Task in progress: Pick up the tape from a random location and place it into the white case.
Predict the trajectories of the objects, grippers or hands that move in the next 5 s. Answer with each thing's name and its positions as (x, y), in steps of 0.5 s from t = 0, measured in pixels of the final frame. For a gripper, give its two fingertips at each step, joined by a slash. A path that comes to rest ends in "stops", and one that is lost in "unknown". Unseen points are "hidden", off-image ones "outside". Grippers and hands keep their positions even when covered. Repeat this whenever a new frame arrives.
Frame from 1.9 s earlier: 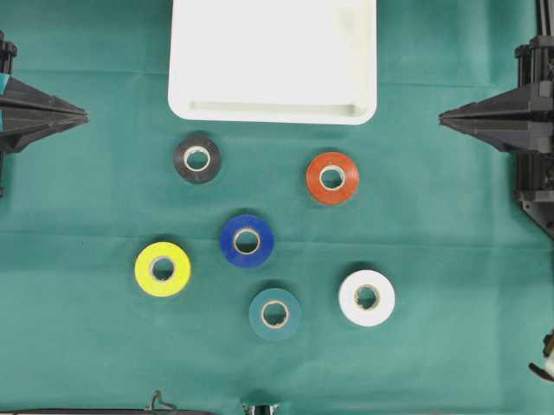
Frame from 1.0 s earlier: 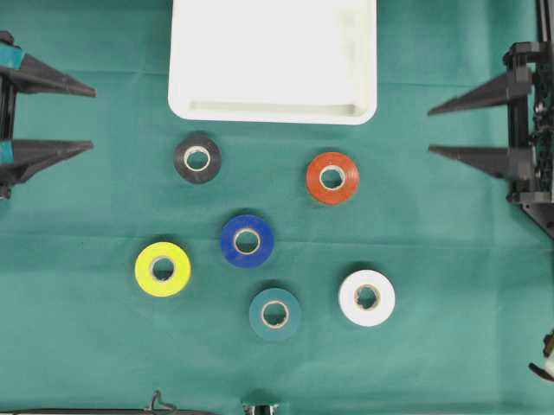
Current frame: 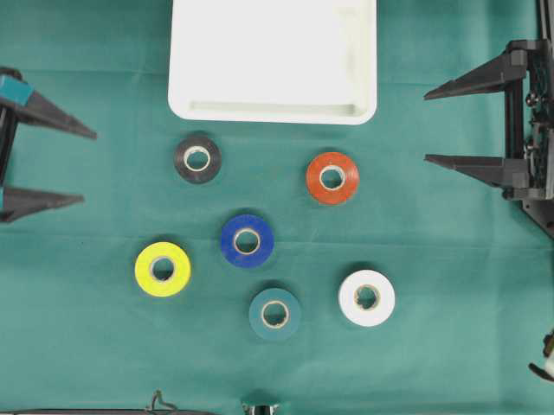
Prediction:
robot's left gripper: (97, 134)/(78, 211) (94, 158)/(68, 235) (157, 173)/(133, 252) (237, 197)/(215, 277) (264, 206)/(242, 284) (264, 211)/(243, 285) (258, 213)/(237, 282) (255, 213)/(233, 282) (255, 220)/(233, 288) (256, 228)/(237, 289) (252, 232)/(234, 290)

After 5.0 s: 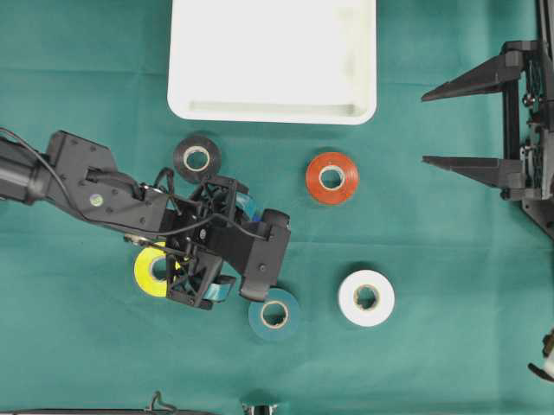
blue tape roll: (247, 241) (247, 241) (247, 241) (247, 241) (248, 241) (244, 237) (240, 234) (233, 230) (230, 229) (230, 227) (236, 195)
robot's left gripper: (251, 233)/(233, 291) (252, 239)/(235, 293) (252, 245)/(239, 288) (247, 260)/(243, 272) (247, 260)/(243, 272) (241, 257)/(237, 270) (240, 256)/(235, 270) (238, 255)/(232, 272) (233, 253)/(227, 270) (233, 253)/(227, 270) (238, 222)/(233, 240)

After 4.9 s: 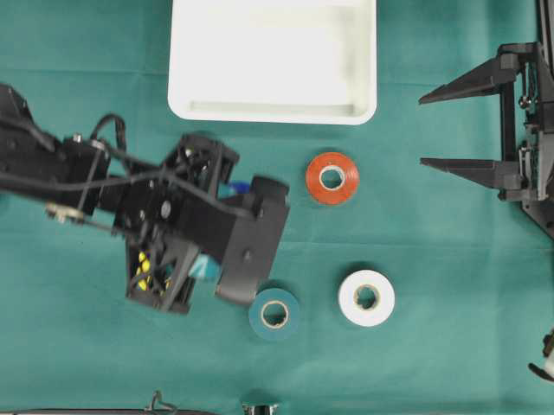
blue tape roll: (234, 220) (245, 111) (233, 37) (238, 10) (253, 15) (261, 24) (258, 39) (255, 54) (257, 57) stops
robot's left gripper: (236, 242)/(230, 259) (254, 132)/(253, 149) (240, 35)/(243, 51) (253, 25)/(256, 41) (278, 26)/(281, 41) (262, 44)/(265, 57) (260, 63)/(264, 75) (266, 65)/(270, 77) (265, 48)/(278, 94) (264, 46)/(278, 97) (266, 21)/(281, 81)

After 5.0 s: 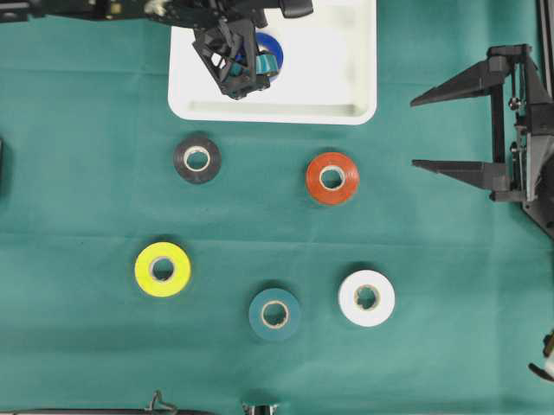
robot's left gripper: (266, 22)/(281, 81) (260, 1)/(276, 66) (264, 44)/(273, 110) (276, 112)/(274, 180) (235, 95)/(232, 168) (147, 75)/(144, 153) (115, 92)/(113, 164) (112, 100)/(110, 169) stops
robot's right gripper: (417, 171)/(415, 99) (417, 171)/(415, 99) (417, 171)/(415, 98) (417, 171)/(414, 98) (417, 171)/(414, 98) (417, 171)/(414, 98) (417, 171)/(414, 99) (415, 174)/(413, 104) (419, 202)/(410, 132) (435, 257)/(413, 189) (422, 267)/(399, 199)

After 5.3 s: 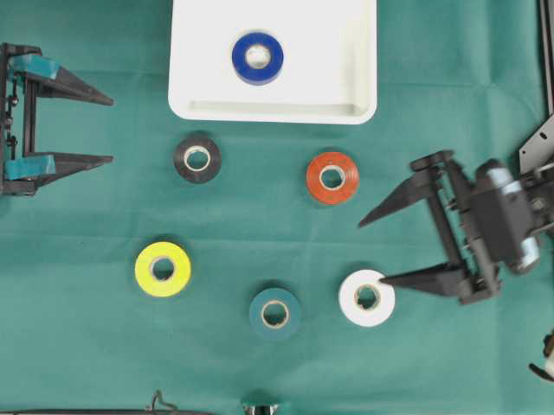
robot's right gripper: (387, 292)/(362, 224) (309, 332)/(284, 261) (268, 349)/(243, 277) (264, 334)/(248, 265) (264, 328)/(252, 261) (268, 332)/(255, 265) (267, 330)/(254, 266) (268, 326)/(258, 267) (269, 323)/(260, 267) (267, 321)/(259, 266) (266, 315)/(260, 272)

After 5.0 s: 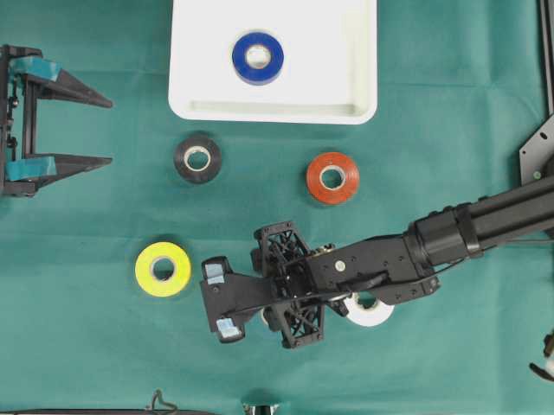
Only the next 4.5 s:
teal tape roll: (274, 314) (274, 312) (275, 313) (277, 315) (279, 318) (285, 319) (290, 320) (285, 308) (268, 212) (259, 97)
robot's right gripper: (265, 313)/(260, 275) (265, 306)/(262, 287) (266, 307)/(263, 289) (270, 313)/(267, 293) (278, 318)/(274, 296) (283, 316)/(279, 293) (284, 316)/(280, 293) (280, 306)/(277, 283) (261, 226)/(261, 203) (247, 92)/(253, 71)

